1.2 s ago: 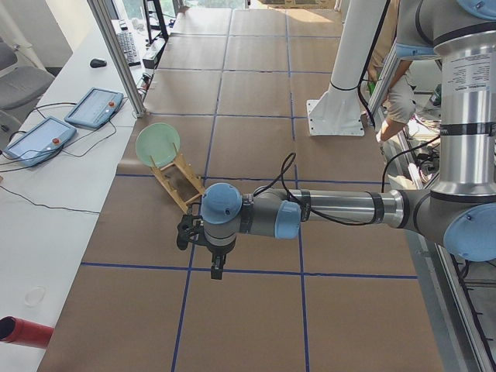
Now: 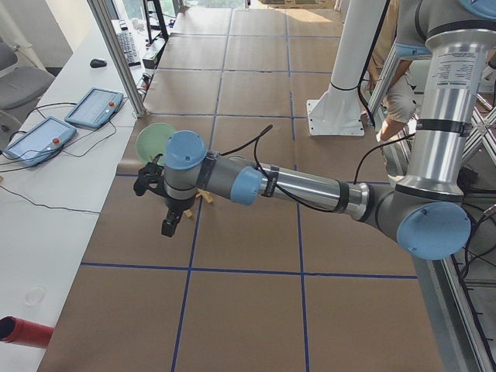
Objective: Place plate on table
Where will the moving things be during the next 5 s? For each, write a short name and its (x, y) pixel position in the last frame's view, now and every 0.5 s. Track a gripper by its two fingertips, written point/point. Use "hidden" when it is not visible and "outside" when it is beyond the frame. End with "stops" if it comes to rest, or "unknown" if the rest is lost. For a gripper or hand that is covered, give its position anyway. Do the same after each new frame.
light green plate: (157, 145) (157, 145) (157, 145) (157, 145) (157, 145) (157, 144) (157, 125) (166, 108) (203, 113) (236, 124) (252, 142)
black robot gripper: (166, 236)/(171, 229) (160, 204)/(164, 198) (154, 171)/(158, 167) (150, 148)/(153, 145) (147, 149)/(152, 146) (147, 148)/(150, 146) (148, 124)/(150, 123) (156, 103)/(158, 101) (192, 103)/(194, 101) (224, 111)/(225, 109) (242, 131)/(241, 129)

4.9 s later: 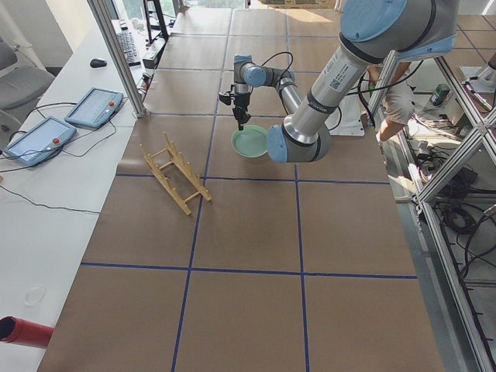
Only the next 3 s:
black robot gripper: (242, 130)/(240, 128) (244, 134)/(242, 132) (225, 133)/(225, 130) (205, 133)/(207, 129) (199, 203)/(201, 198) (196, 269)/(198, 262) (206, 289)/(208, 282)

